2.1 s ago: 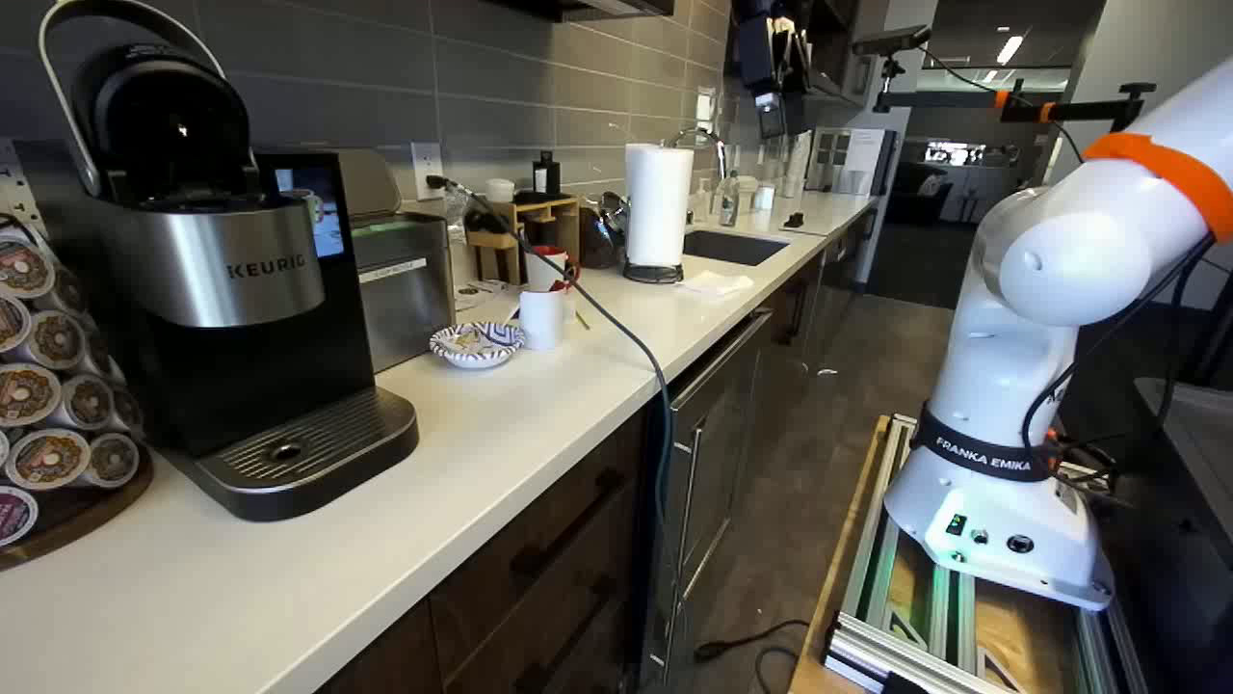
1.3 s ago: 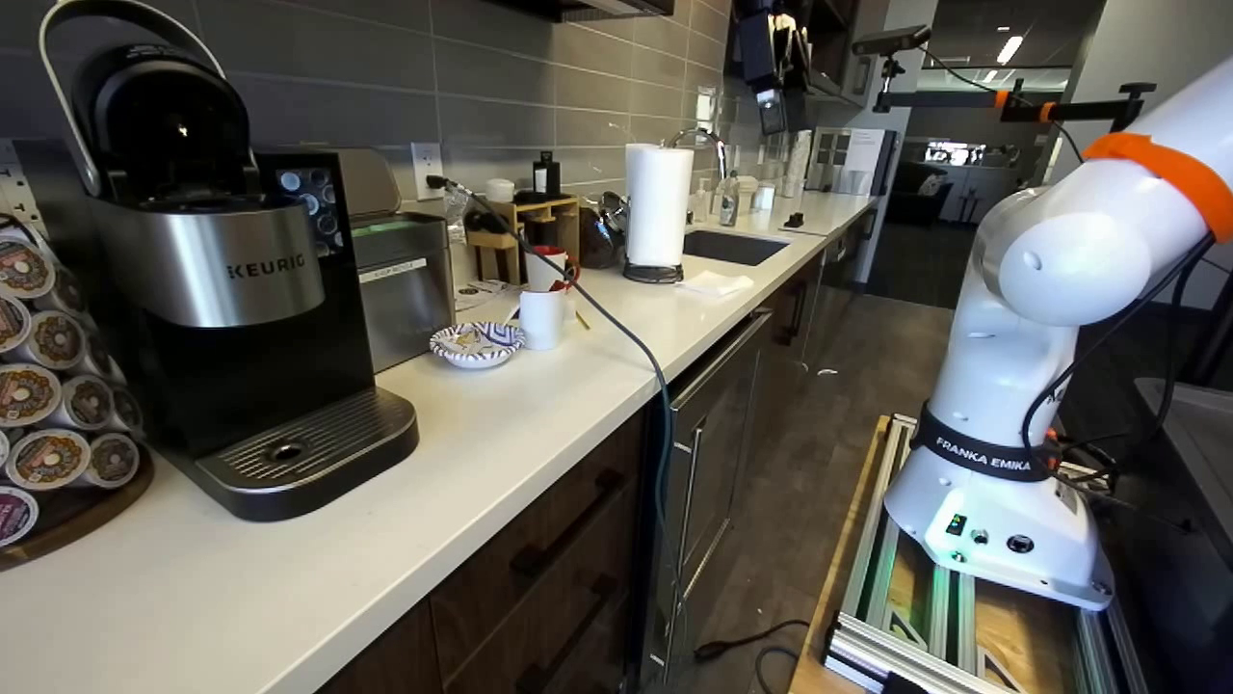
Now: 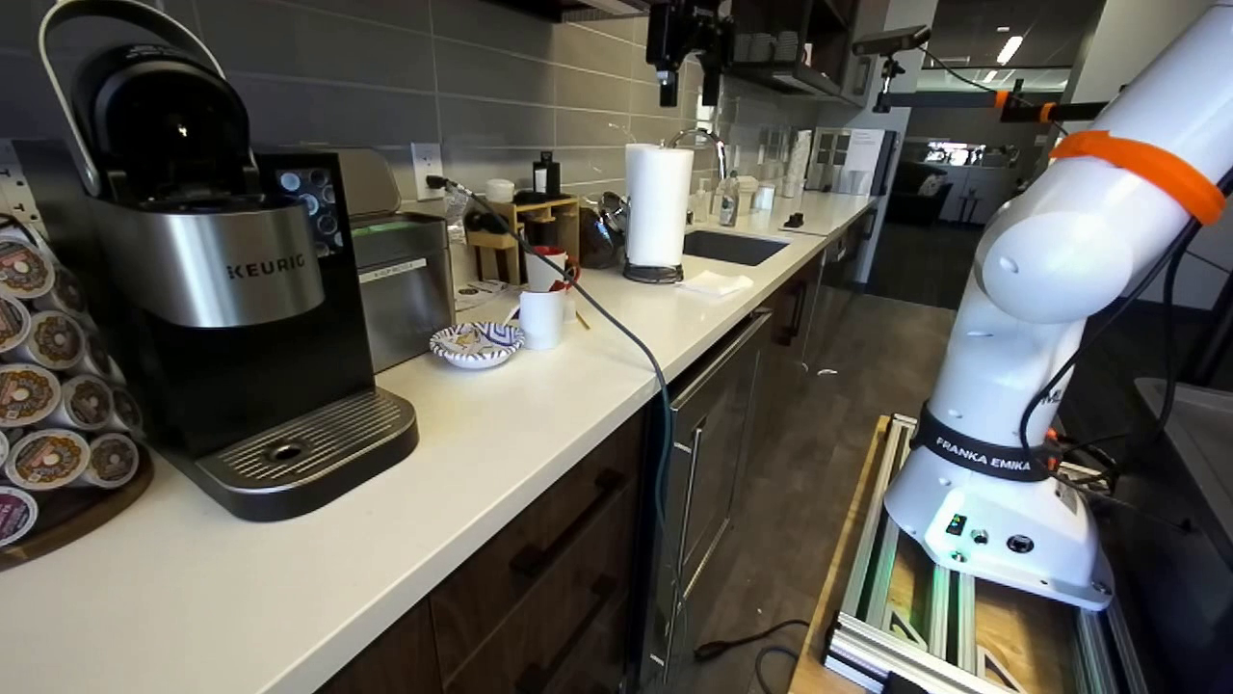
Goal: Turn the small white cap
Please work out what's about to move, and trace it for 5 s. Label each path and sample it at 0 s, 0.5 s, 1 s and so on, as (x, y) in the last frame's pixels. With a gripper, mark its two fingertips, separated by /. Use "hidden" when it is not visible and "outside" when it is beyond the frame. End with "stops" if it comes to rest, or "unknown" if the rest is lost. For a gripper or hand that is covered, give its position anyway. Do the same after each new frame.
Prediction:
gripper: (708, 106)/(670, 108) (699, 101)/(659, 105) (696, 113)/(657, 116) (674, 208)/(630, 214) (677, 252)/(633, 268) (667, 267)/(619, 276) (627, 286)/(579, 279) (609, 276)/(566, 264) (597, 295)/(557, 280) (590, 305)/(557, 291) (576, 303)/(549, 291)

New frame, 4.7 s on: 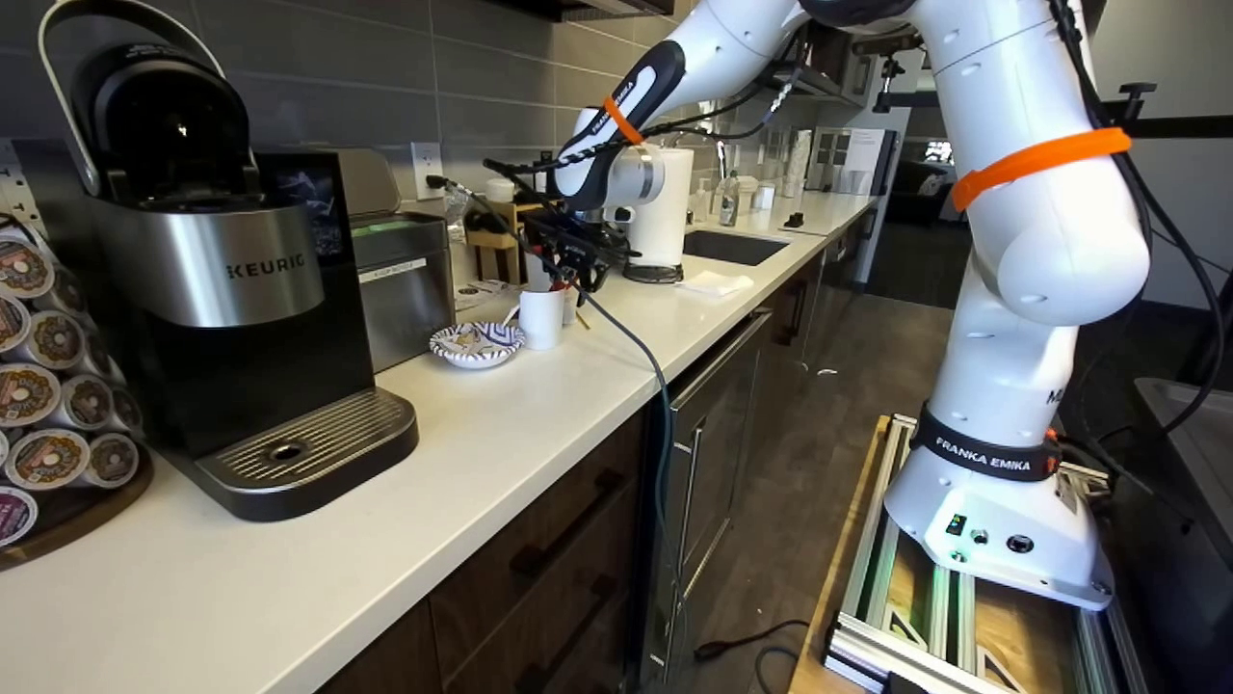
gripper: (580, 305)/(556, 295) (581, 299)/(547, 283) (582, 304)/(545, 289) (568, 303)/(538, 292) (572, 302)/(556, 297) (576, 302)/(562, 299) (591, 297)/(556, 293) (579, 308)/(540, 302) (568, 313)/(533, 305) stops

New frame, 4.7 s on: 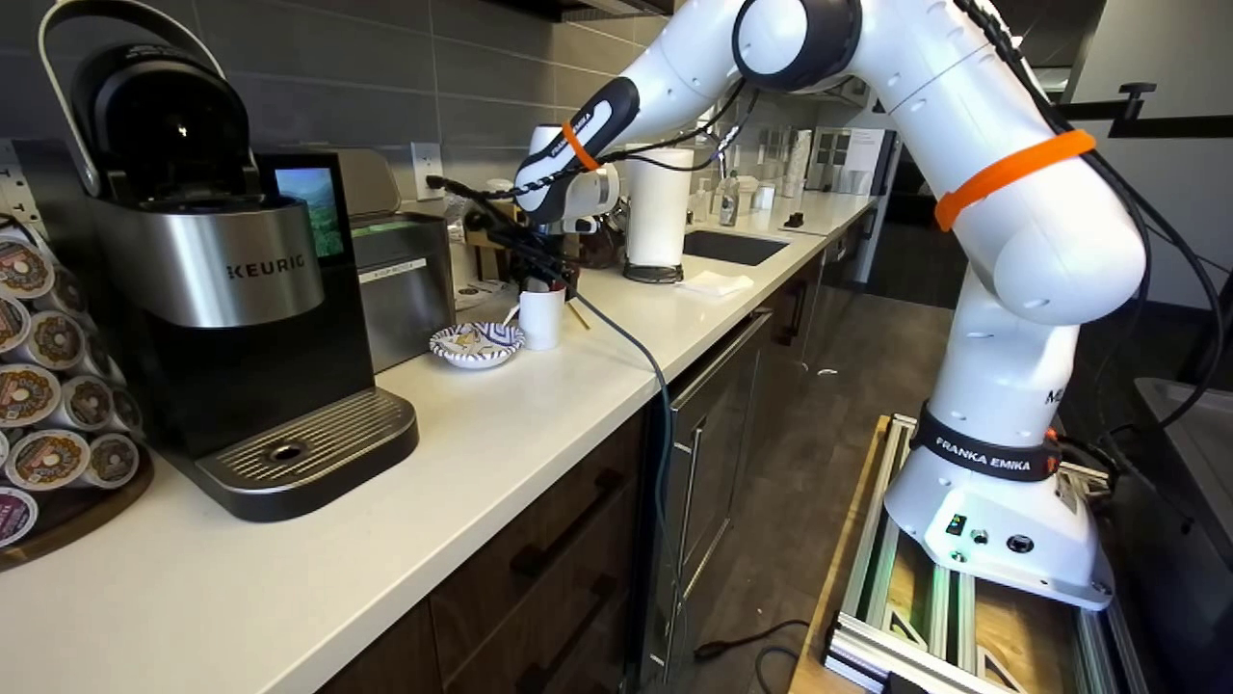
small white cap: hidden hidden hidden (596, 273) (625, 290) (632, 307) stops
gripper: (556, 314)/(524, 301) (556, 313)/(531, 303) (562, 302)/(547, 297) (608, 276)/(593, 274) (638, 293)/(622, 294) (657, 290)/(622, 292) (651, 287)/(615, 287) (651, 287)/(615, 286) (662, 288)/(627, 285) stops

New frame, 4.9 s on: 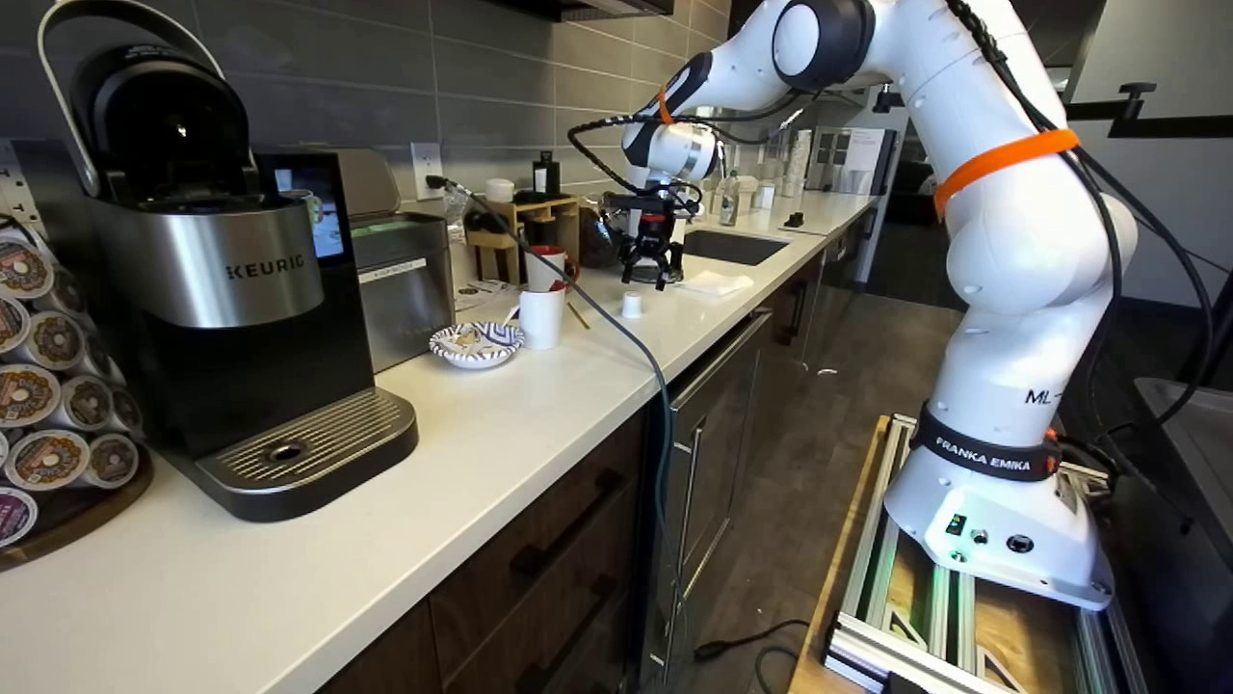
small white cap: (632, 307) (632, 307) (632, 307) (632, 307) (632, 299) (635, 269) (631, 258) (614, 314) stops
gripper: (660, 292)/(628, 285) (659, 295)/(630, 286) (658, 309)/(630, 300) (645, 313)/(623, 305) (634, 310)/(623, 305) (642, 276)/(629, 273) (640, 256)/(626, 255) (624, 247)/(601, 246) (630, 244)/(596, 241) (633, 256)/(599, 249) (692, 253)/(650, 245)

